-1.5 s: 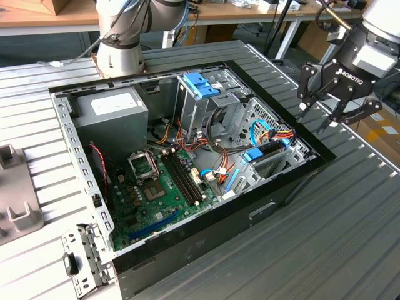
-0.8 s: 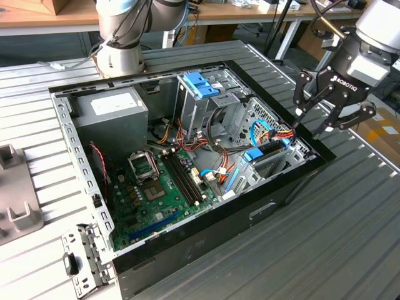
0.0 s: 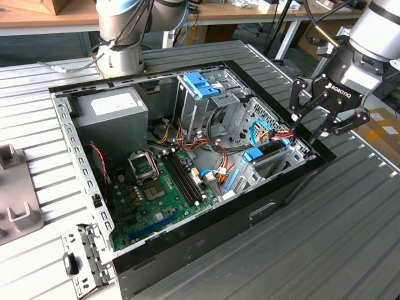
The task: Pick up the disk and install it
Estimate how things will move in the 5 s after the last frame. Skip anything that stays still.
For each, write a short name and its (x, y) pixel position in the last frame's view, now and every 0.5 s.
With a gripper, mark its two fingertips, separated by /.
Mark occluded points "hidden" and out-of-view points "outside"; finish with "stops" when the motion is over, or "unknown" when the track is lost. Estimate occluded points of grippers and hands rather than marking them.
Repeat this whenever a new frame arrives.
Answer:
gripper: (294, 127)/(312, 137) (292, 128)/(310, 137) (290, 127)/(308, 136) (290, 127)/(307, 136) (290, 128)/(306, 136) (295, 131)/(300, 134) (296, 131)/(300, 133) (296, 131)/(300, 133) (296, 131)/(300, 133) (294, 131)/(298, 133) (290, 132)/(294, 134)

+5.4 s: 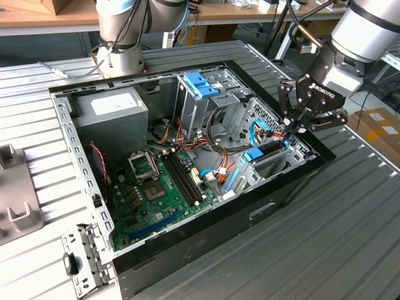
multicoloured power cable with black connector: (273, 134) (269, 135) (268, 135) (267, 135) stops
gripper: (286, 132)/(289, 134) (282, 133)/(285, 135) (281, 134)/(284, 136) (280, 135)/(283, 137) stops

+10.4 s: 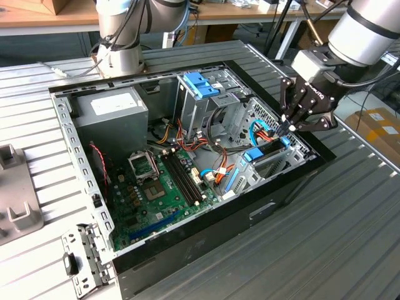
gripper: (285, 131)/(286, 131) (290, 129)/(290, 129) (292, 128)/(292, 128) (292, 128)/(292, 128) (292, 128)/(292, 128) (291, 127)/(293, 129) (288, 122)/(297, 133) (282, 124)/(292, 136) (280, 124)/(290, 136) (278, 123)/(288, 136) (274, 125)/(284, 137)

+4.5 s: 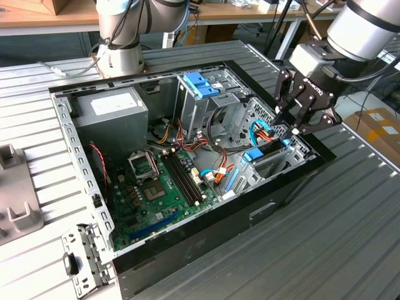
gripper: (278, 123)/(288, 136) (274, 125)/(284, 137) (272, 127)/(282, 139) (271, 127)/(281, 139) (272, 128)/(280, 139) (274, 132)/(277, 135) (275, 132)/(277, 135) stops

